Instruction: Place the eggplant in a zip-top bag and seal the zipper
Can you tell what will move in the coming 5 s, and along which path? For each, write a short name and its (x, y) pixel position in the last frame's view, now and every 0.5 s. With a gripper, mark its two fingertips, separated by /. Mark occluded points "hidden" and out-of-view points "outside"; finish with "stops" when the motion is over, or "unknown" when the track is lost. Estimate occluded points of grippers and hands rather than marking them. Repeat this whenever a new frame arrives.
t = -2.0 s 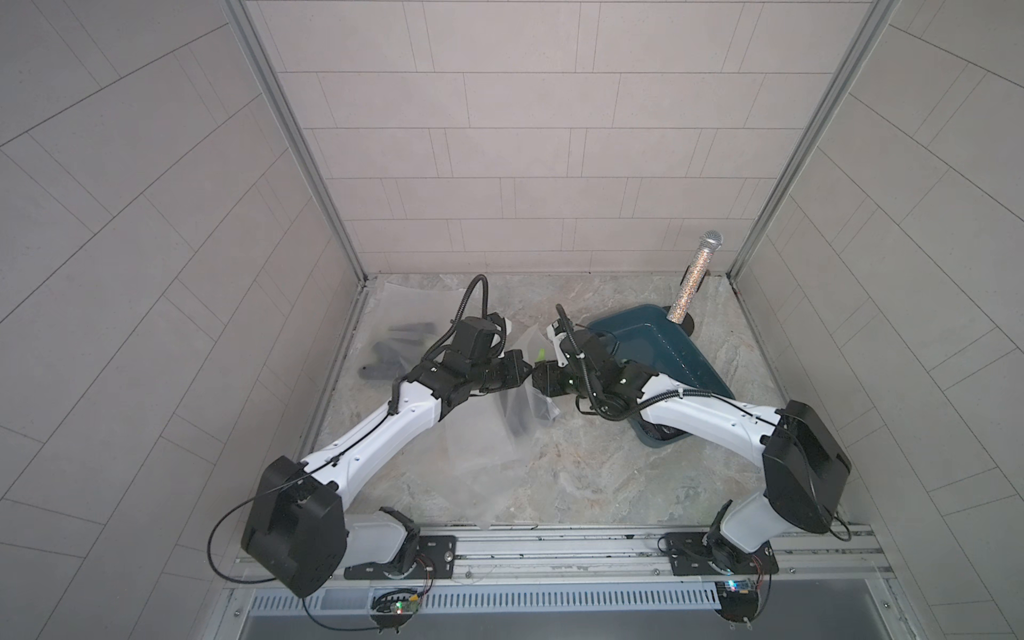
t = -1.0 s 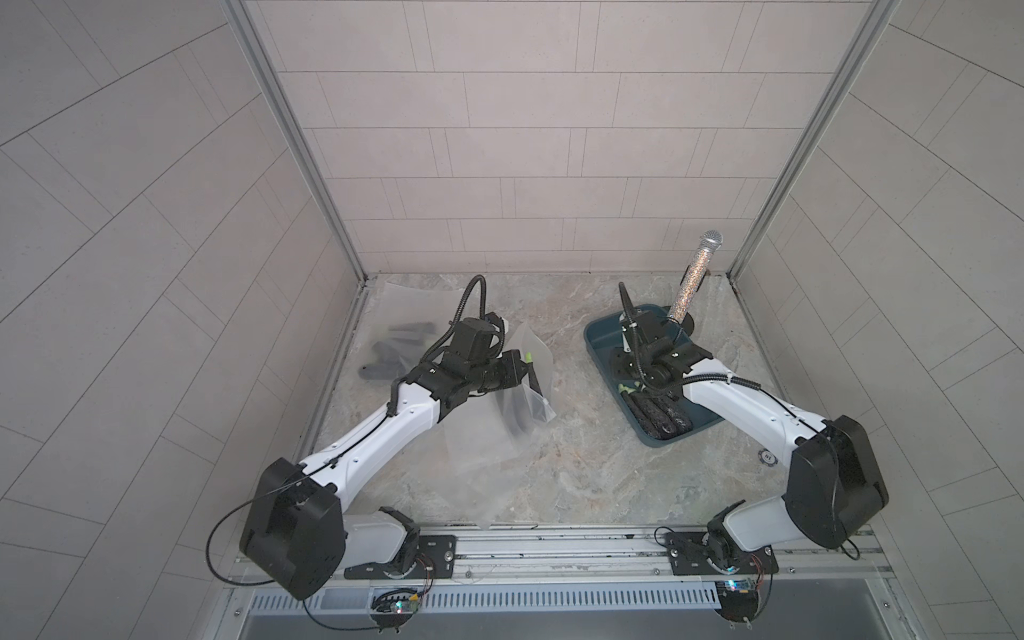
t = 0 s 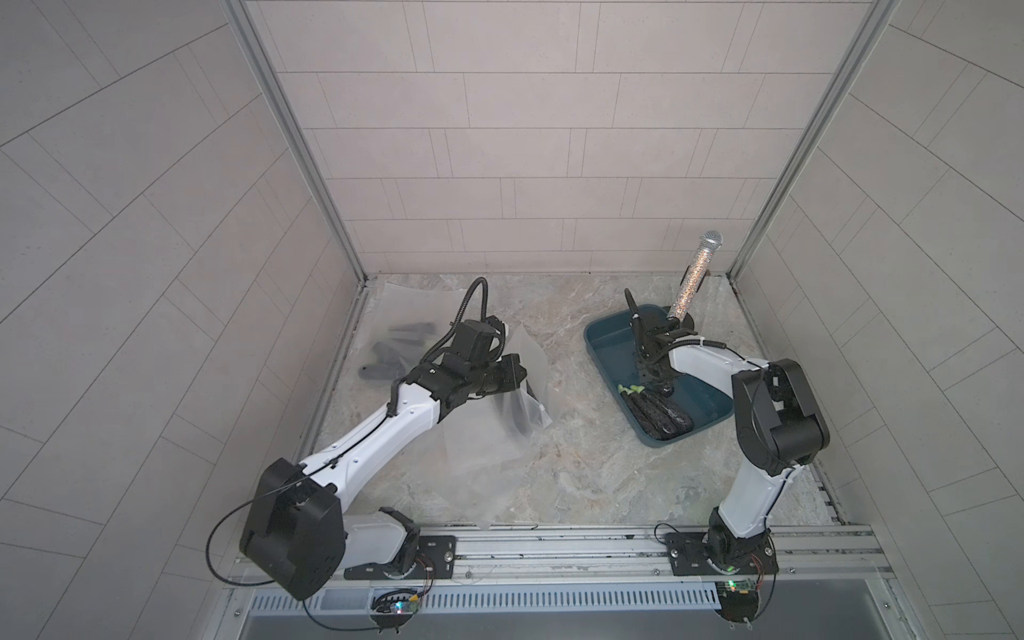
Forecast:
filled translucent zip-top bag: (517, 386) (517, 386) (517, 386) (517, 386) (513, 381) (507, 381) (502, 379) (501, 376) (498, 370) stops
dark purple eggplant: (530, 397) (530, 397) (530, 397) (528, 398) (522, 396) (514, 398) (501, 402) (493, 400) stops
dark purple eggplant: (646, 378) (637, 339) (565, 336) (531, 339) (533, 352) (531, 360) (510, 394) (504, 392) stops
dark purple eggplant: (515, 406) (515, 406) (515, 406) (515, 406) (511, 400) (504, 402) (490, 405) (483, 403) stops
left gripper: (526, 371)/(526, 376) (526, 371)/(526, 376) (528, 370)/(528, 374) (525, 366)/(525, 371) (523, 358)/(523, 363) (522, 355)/(522, 360) (522, 354)/(522, 358) (512, 349)/(512, 354) (509, 342)/(509, 347) stops
right gripper: (642, 379)/(653, 373) (634, 354)/(645, 349) (562, 349)/(568, 362) (528, 352)/(533, 365) (527, 362)/(534, 373) (525, 366)/(533, 373) (523, 354)/(528, 366) (539, 368)/(544, 378) (534, 400)/(538, 410) (528, 389)/(530, 395) (526, 384)/(528, 389)

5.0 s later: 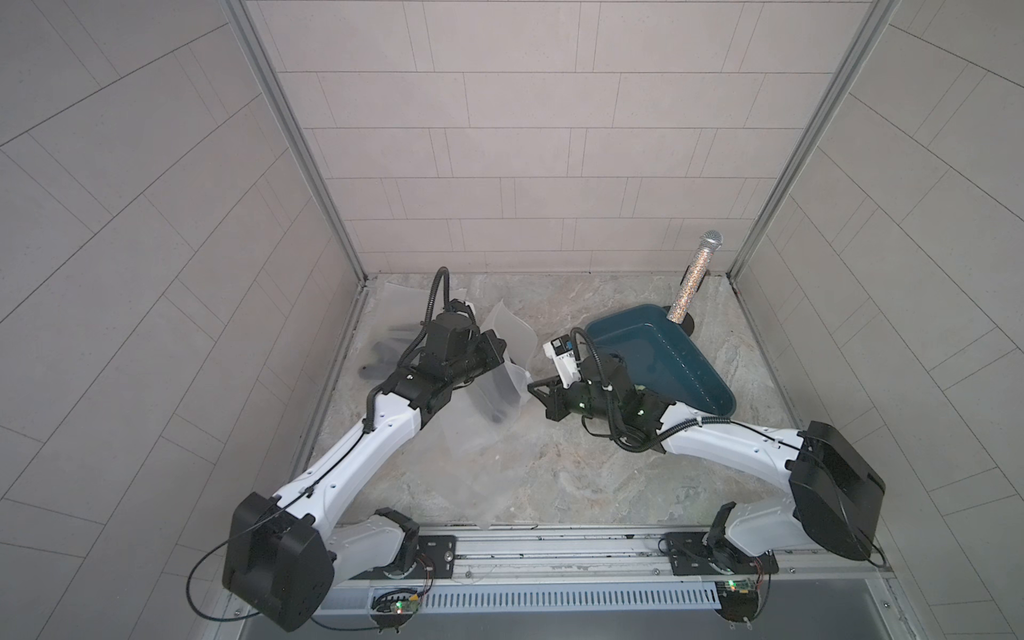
filled translucent zip-top bag: (494, 368) (509, 377) (524, 384) (535, 383) (538, 381) (535, 381) (532, 382) (524, 391) stops
dark purple eggplant: (493, 394) (511, 383) (525, 380) (535, 379) (538, 378) (535, 379) (532, 380) (526, 392) stops
dark purple eggplant: (502, 386) (517, 374) (530, 371) (539, 370) (541, 370) (539, 371) (535, 372) (528, 383) stops
dark purple eggplant: (483, 397) (504, 389) (520, 387) (531, 385) (533, 384) (531, 385) (527, 387) (523, 400) stops
left gripper: (506, 341)/(506, 346) (508, 339)/(507, 344) (517, 330)/(515, 337) (541, 336)/(540, 343) (553, 343)/(553, 348) (551, 341)/(551, 346) (551, 340)/(551, 344) (554, 342)/(553, 347) stops
right gripper: (526, 384)/(528, 389) (548, 358)/(549, 363) (562, 345)/(562, 350) (561, 339)/(561, 344) (556, 339)/(556, 344) (554, 341)/(554, 346) stops

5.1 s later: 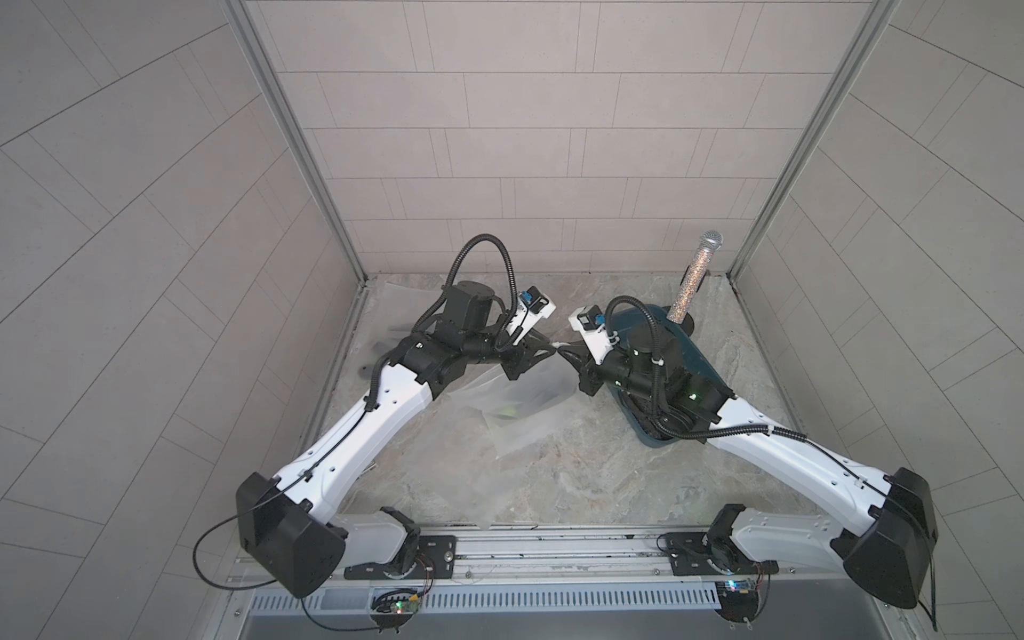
dark purple eggplant: (526, 397) (526, 395) (526, 395) (528, 397) (530, 398) (529, 398) (528, 398) (528, 398) (528, 398) (537, 398) (551, 396)
dark purple eggplant: (528, 387) (528, 386) (528, 386) (530, 387) (531, 389) (531, 389) (530, 389) (530, 389) (530, 389) (538, 389) (551, 388)
right gripper: (557, 347)/(557, 352) (555, 347)/(555, 352) (555, 347)/(555, 352) (556, 347)/(556, 352) (557, 347)/(557, 352) (558, 346)/(558, 350) (559, 345)/(559, 350) (560, 342)/(560, 346) (560, 341)/(560, 346) (569, 334)/(569, 339) (586, 325)/(586, 330)

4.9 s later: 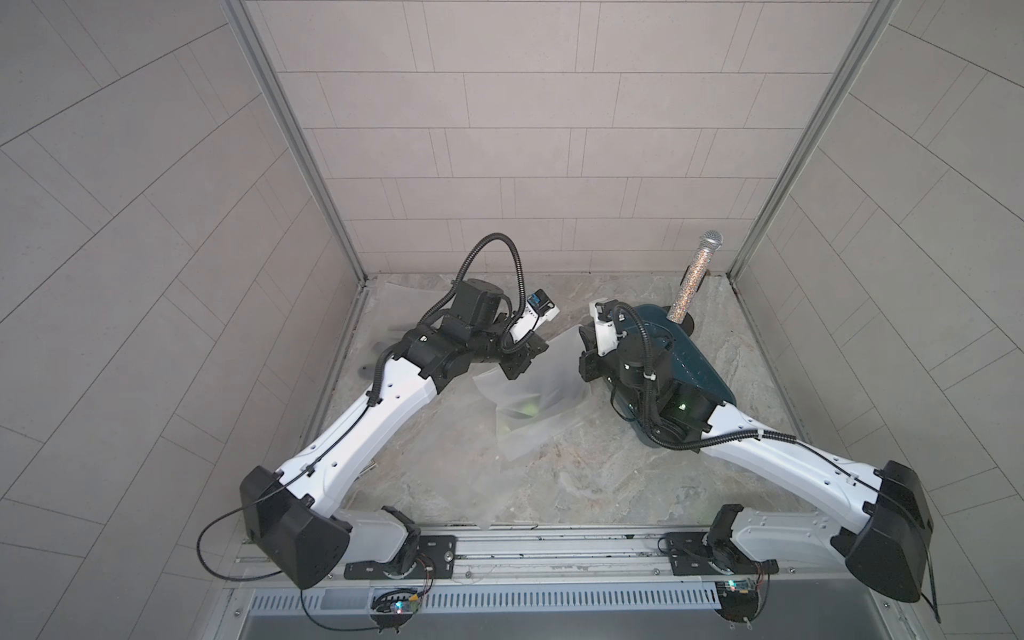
filled translucent zip-top bag: (539, 394) (559, 383) (563, 378) (562, 376) (539, 365) (511, 350) (483, 336) (496, 327) (504, 322) stops
dark purple eggplant: (547, 397) (566, 391) (570, 389) (570, 388) (545, 381) (514, 373) (483, 365) (498, 349) (507, 339) stops
dark purple eggplant: (547, 389) (567, 383) (571, 381) (571, 380) (546, 372) (515, 364) (483, 355) (497, 339) (506, 330) stops
dark purple eggplant: (539, 410) (555, 404) (558, 402) (558, 400) (534, 393) (504, 385) (474, 376) (489, 359) (498, 349) stops
left gripper: (547, 344)/(547, 349) (539, 341)/(539, 346) (530, 340)/(530, 344) (522, 338)/(522, 343) (507, 318)/(508, 322) (490, 293)/(493, 297) (474, 269)/(478, 272) (471, 273)/(476, 275) (462, 288)/(473, 289) (449, 325)/(457, 343) (434, 336)/(442, 358)
right gripper: (581, 326)/(581, 331) (606, 320)/(606, 325) (614, 318)/(614, 323) (614, 318)/(614, 323) (591, 308)/(591, 313) (562, 296)/(562, 301) (533, 283)/(533, 288) (535, 283)/(537, 291) (535, 303)/(541, 318) (505, 399)/(523, 420) (483, 438)/(504, 456)

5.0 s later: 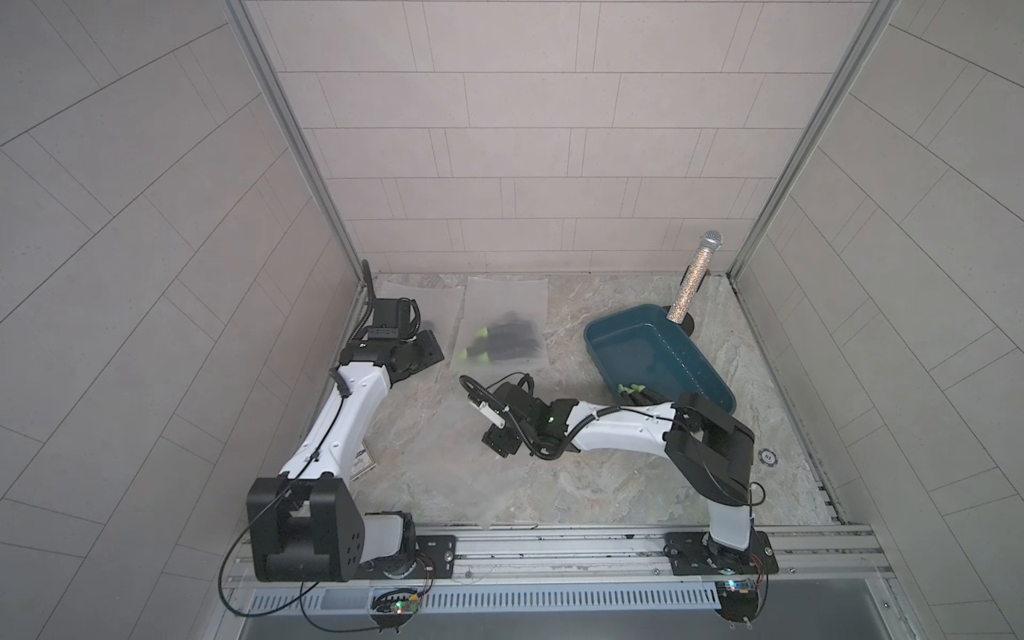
empty translucent zip-top bag: (483, 429) (483, 429) (483, 429) (483, 429) (484, 439) (487, 447) (488, 450) (491, 453) (501, 449) (513, 423) (518, 411)
left gripper: (434, 336)/(442, 358) (472, 354)/(476, 378) (524, 379)/(523, 403) (539, 391)/(535, 414) (550, 401)/(545, 425) (559, 395)/(556, 415) (557, 396)/(555, 408) (555, 401)/(553, 411) (549, 387)/(547, 396) (555, 377)/(554, 382) (563, 368)/(562, 375)
right gripper: (483, 438)/(504, 456) (529, 400)/(542, 422) (574, 368)/(580, 392) (584, 361)/(589, 385) (587, 360)/(591, 384) (591, 359)/(596, 383) (595, 358)/(599, 382) (595, 358)/(600, 382) (593, 361)/(599, 381) (582, 365)/(588, 374) (581, 361)/(584, 367)

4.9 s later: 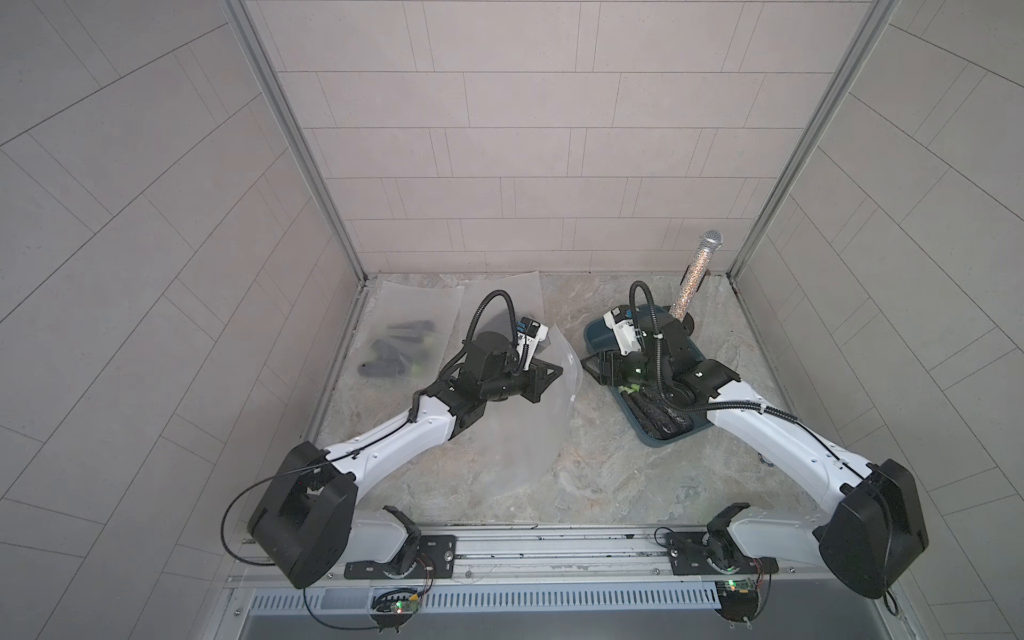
empty translucent zip-top bag: (518, 411) (518, 409) (517, 409) (516, 407) (516, 405) (519, 403) (522, 401) (522, 398) (522, 396) (524, 395) (500, 396)
left gripper: (563, 368)/(562, 374) (561, 370)/(561, 376) (559, 371)/(558, 376) (558, 371)/(558, 376) (557, 369)/(556, 375) (558, 369)/(558, 374) (559, 370)/(558, 375) (556, 370)/(554, 376) (553, 371)/(552, 378) (551, 375)/(551, 382) (529, 380)/(528, 387)
right gripper: (581, 362)/(584, 368) (582, 360)/(585, 366) (579, 366)/(582, 372) (575, 362)/(578, 368) (573, 362)/(575, 369) (574, 370)/(578, 377) (572, 372)/(575, 380) (561, 376)/(565, 383) (556, 376)/(559, 382) (558, 372)/(560, 378) (536, 375)/(538, 382)

